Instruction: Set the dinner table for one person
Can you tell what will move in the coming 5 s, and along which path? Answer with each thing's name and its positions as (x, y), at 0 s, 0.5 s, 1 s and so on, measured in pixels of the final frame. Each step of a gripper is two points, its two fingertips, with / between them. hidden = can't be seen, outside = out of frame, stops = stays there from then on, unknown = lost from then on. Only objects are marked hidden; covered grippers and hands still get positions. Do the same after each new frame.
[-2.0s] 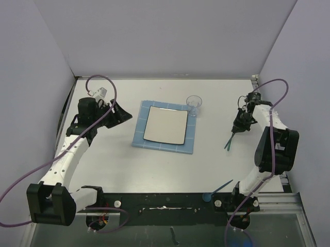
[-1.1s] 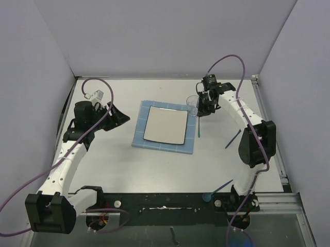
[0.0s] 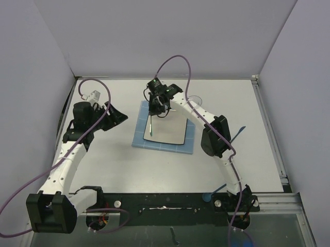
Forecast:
iridescent metal fork: (151, 117) (143, 118) (140, 120) (140, 123) stops
robot's left gripper: (119, 120)/(127, 116) (119, 124)/(126, 120) (116, 124)/(124, 120) (116, 125)/(124, 121) (116, 125)/(124, 121) (116, 126)/(124, 121) (116, 127)/(124, 122) (116, 125)/(124, 121) stops
robot's right gripper: (150, 114)/(151, 114) (143, 114)/(144, 115) (139, 122)/(140, 123) (140, 121)/(141, 121) (140, 120)/(144, 121) (135, 116)/(146, 118) (152, 100)/(163, 100) (224, 130)/(233, 133) (227, 126)/(235, 130) (233, 133)/(240, 137) (236, 137)/(241, 140)

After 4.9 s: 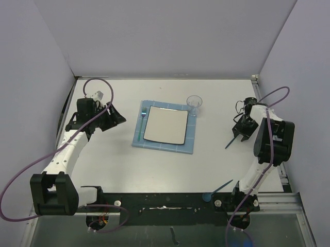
blue knife: (236, 137) (236, 137) (221, 132) (198, 127) (189, 127) (187, 129) (187, 131) stops
robot's right gripper: (236, 137)/(242, 141) (236, 137)/(237, 138) (225, 134)/(226, 134) (201, 122)/(203, 122) (186, 125)/(187, 125) (188, 127)/(190, 127) (190, 132)/(192, 132) (188, 130)/(190, 130) (186, 130)/(191, 131) (187, 129)/(193, 130) (207, 131)/(212, 133)

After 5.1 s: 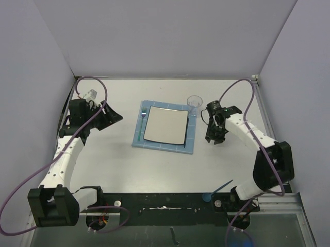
blue spoon: (216, 191) (216, 191) (216, 191) (216, 191) (214, 192) (212, 190) (209, 184) (202, 179) stops
robot's right gripper: (210, 141)/(215, 143) (222, 169)/(227, 171) (228, 179)/(230, 179) (220, 188)/(221, 188) (211, 202)/(212, 202) (206, 193)/(207, 193) (202, 179)/(203, 180) (199, 153)/(201, 153) (194, 161)/(212, 164) (202, 177)/(215, 181) (198, 179)/(209, 182)

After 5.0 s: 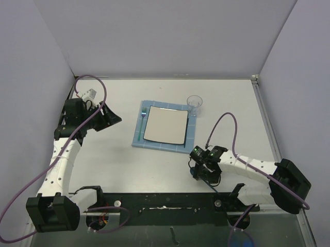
blue spoon: (202, 179) (202, 179) (203, 172) (205, 166) (207, 164) (199, 133) (188, 136) (187, 134) (191, 133) stops
robot's right gripper: (198, 179)/(209, 182) (196, 177)/(206, 180) (197, 170)/(207, 173) (206, 162)/(210, 163) (208, 161)/(209, 161) (199, 131)/(201, 131) (188, 134)/(190, 134) (187, 133)/(189, 133) (192, 131)/(193, 132) stops

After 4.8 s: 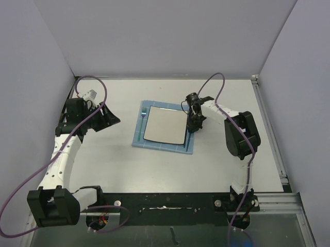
robot's left gripper: (111, 123)/(119, 120) (111, 124)/(119, 120) (111, 125)/(119, 121) (111, 125)/(119, 122) (114, 142)/(122, 138) (116, 142)/(123, 138) (118, 140)/(125, 135) (118, 139)/(125, 135) (119, 140)/(126, 135) (119, 142)/(126, 138) (119, 144)/(126, 140)
robot's right gripper: (190, 131)/(192, 132) (189, 130)/(192, 131) (188, 128)/(194, 130) (200, 117)/(208, 119) (207, 138)/(215, 139) (198, 143)/(200, 143) (190, 132)/(191, 132) (189, 135)/(193, 135) (192, 137)/(196, 137) (188, 131)/(189, 131) (186, 129)/(187, 129)

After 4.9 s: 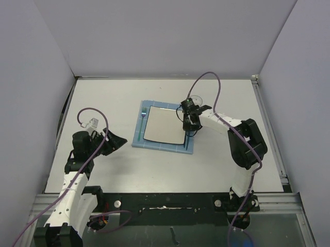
robot's right gripper: (187, 130)/(188, 130) (187, 129)/(188, 129) (189, 128)/(190, 128) (188, 126)/(189, 126) (188, 126)/(189, 126) (186, 126)/(187, 126) (185, 126)/(186, 126) (187, 131)/(188, 131) (186, 137)/(187, 137) (184, 137)/(185, 137) (182, 140)/(186, 140)

